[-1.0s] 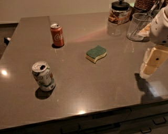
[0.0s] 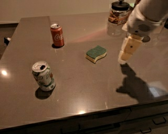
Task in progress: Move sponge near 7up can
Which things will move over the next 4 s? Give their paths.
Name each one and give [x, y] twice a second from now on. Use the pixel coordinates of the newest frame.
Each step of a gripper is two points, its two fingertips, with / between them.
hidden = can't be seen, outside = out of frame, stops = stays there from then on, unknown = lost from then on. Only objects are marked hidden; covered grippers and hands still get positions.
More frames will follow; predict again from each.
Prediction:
green and yellow sponge: [96, 54] [96, 54] [96, 54] [96, 54] [96, 55] [94, 54] [87, 52] [76, 59] [66, 66]
robot gripper: [122, 63]/[120, 54] [109, 56]/[108, 48] [102, 55]/[102, 46] [102, 59]/[101, 49] [102, 61]/[101, 51] [99, 59]/[98, 51] [93, 55]/[91, 48] [84, 62]/[81, 55] [75, 69]/[72, 61]

